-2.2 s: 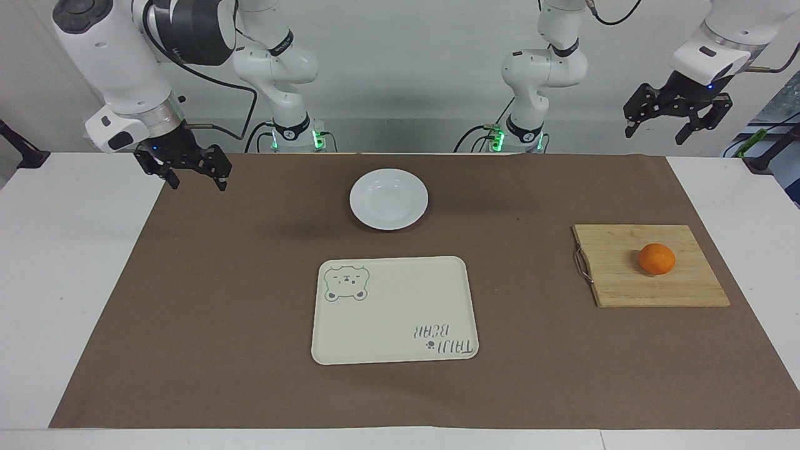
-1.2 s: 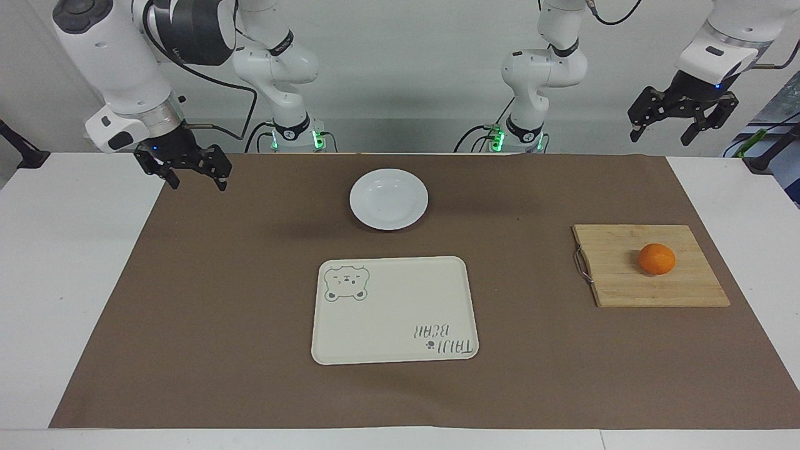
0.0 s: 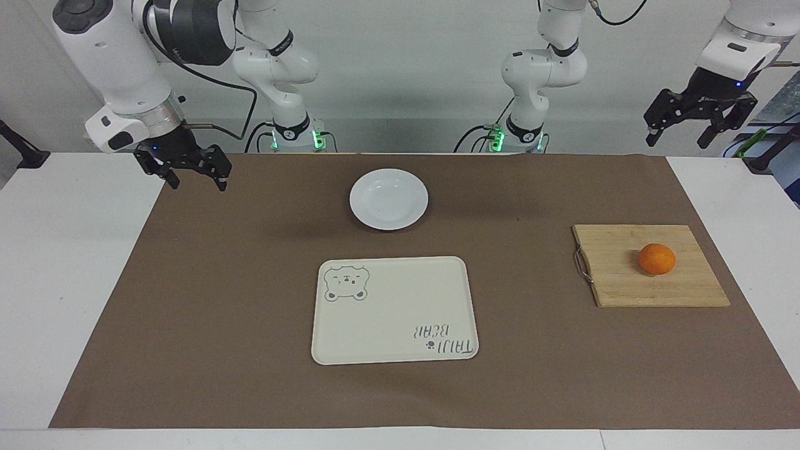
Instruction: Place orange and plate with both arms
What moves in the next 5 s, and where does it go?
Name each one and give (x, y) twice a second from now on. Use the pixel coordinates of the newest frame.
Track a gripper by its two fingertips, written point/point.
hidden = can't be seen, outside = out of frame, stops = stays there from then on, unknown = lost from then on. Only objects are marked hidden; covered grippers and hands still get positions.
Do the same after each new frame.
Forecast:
orange: (656, 259) (656, 259) (656, 259) (656, 259) (656, 259) (656, 259) (656, 259) (659, 258) (652, 249) (612, 234) (524, 220)
robot's left gripper: (654, 143)/(702, 144) (664, 170)/(712, 172) (679, 215)/(724, 218) (676, 240)/(716, 242) (661, 253)/(696, 254) (647, 262)/(680, 263) (641, 263)/(673, 263) (644, 264)/(670, 263) (649, 257)/(677, 258) (600, 233)/(631, 237) (504, 222)/(534, 225)

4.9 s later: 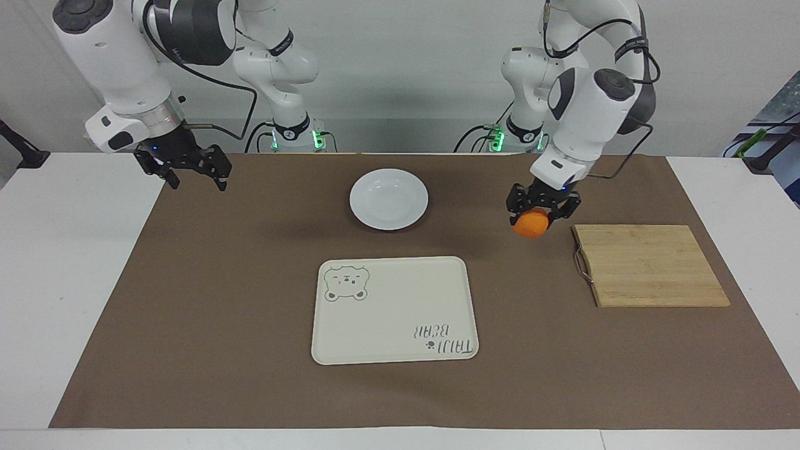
orange: (531, 222) (489, 209) (412, 186) (382, 194) (381, 190) (381, 190) (381, 190) (381, 190) (381, 190) (382, 190) (388, 189)
robot's left gripper: (520, 226)/(550, 229) (442, 200)/(471, 204) (378, 190)/(404, 194) (367, 197)/(392, 199) (363, 193)/(394, 196) (394, 199)/(428, 203) (478, 208)/(518, 214) (557, 185)/(602, 194) (594, 153)/(641, 162) (607, 142)/(654, 151) (622, 143)/(669, 150)
robot's right gripper: (178, 184)/(222, 186) (178, 184)/(222, 186) (178, 184)/(222, 186) (175, 184)/(219, 187) (190, 187)/(232, 188) (261, 201)/(297, 194) (303, 208)/(333, 198) (319, 210)/(346, 201) (340, 207)/(362, 200) (348, 208)/(361, 202) (360, 201)/(365, 199)

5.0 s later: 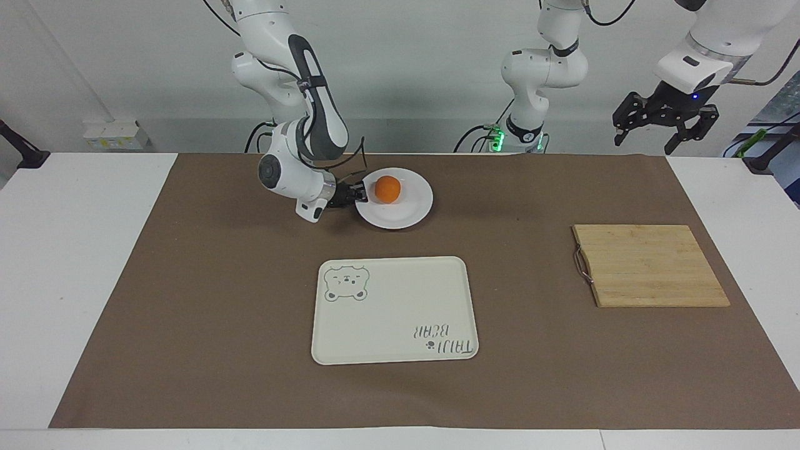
orange: (388, 189) (394, 188) (410, 197) (415, 193) (407, 210) (411, 258) (408, 306) (408, 314) stops
white plate: (394, 198) (391, 198) (394, 200) (397, 199) (390, 224) (390, 261) (393, 294) (395, 302) stops
robot's right gripper: (360, 201)/(365, 199) (358, 200)/(361, 198) (363, 199)/(364, 198) (360, 202)/(361, 200) (357, 225)/(358, 224) (355, 261)/(357, 260) (359, 287)/(361, 286) (348, 300)/(358, 296) (319, 287)/(339, 282) (259, 269)/(291, 265) (201, 244)/(244, 243)

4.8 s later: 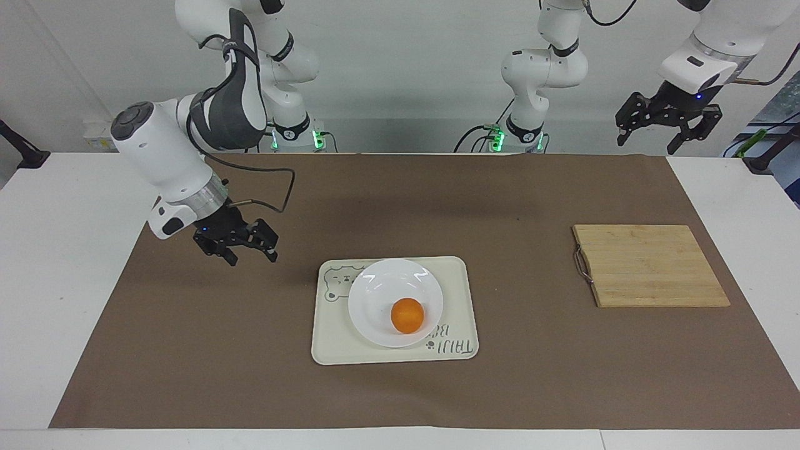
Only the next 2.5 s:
robot's right gripper: (216, 256)/(256, 253) (179, 210)/(223, 211) (171, 166)/(216, 167) stops

